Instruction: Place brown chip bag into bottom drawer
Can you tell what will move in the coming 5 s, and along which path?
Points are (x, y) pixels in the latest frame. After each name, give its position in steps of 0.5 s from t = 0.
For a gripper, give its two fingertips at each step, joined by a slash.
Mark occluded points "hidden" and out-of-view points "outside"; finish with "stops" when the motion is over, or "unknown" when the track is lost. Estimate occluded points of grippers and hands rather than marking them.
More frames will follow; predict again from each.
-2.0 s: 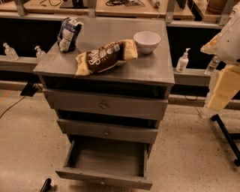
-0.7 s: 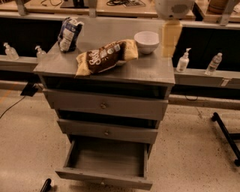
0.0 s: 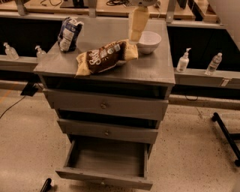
brown chip bag: (107, 57) (107, 57) (107, 57) (107, 58) (106, 59) (105, 59) (104, 57) (99, 54) (93, 59) (104, 84) (109, 98)
robot gripper: (132, 44)/(130, 0) (128, 60)/(127, 6) (125, 68)/(122, 17) (122, 73)/(118, 30) (120, 70)/(117, 39) (119, 65)/(116, 44) (119, 57)/(118, 40) (120, 51)/(117, 36) (114, 55)/(112, 39) (119, 79)/(116, 65) (121, 95)/(119, 83)

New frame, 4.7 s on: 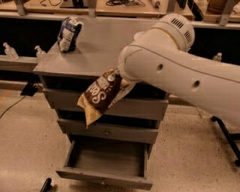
brown chip bag: (107, 92) (110, 100) (112, 108) (111, 119) (105, 136) (104, 138) (108, 144) (114, 152) (117, 156) (123, 155) (132, 152)
robot gripper: (120, 87)/(117, 74) (122, 99)/(120, 88) (124, 112)/(124, 101) (122, 126)/(123, 117) (114, 144)/(116, 136) (113, 145)/(115, 138) (117, 151)/(119, 144) (121, 159)/(123, 153) (124, 163)/(125, 157) (130, 163)/(131, 157) (139, 159)/(139, 153)

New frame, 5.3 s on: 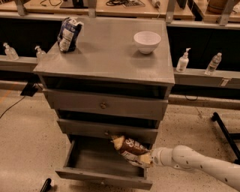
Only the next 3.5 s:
brown chip bag: (132, 152) (129, 156) (126, 164) (125, 166) (125, 165) (125, 167) (123, 167) (123, 166)
robot gripper: (139, 159)/(139, 153) (136, 162)/(136, 156) (133, 168)/(132, 162) (132, 169)/(132, 164) (132, 169)/(131, 164) (130, 175)/(133, 159) (132, 181)/(138, 153) (143, 183)/(143, 150)

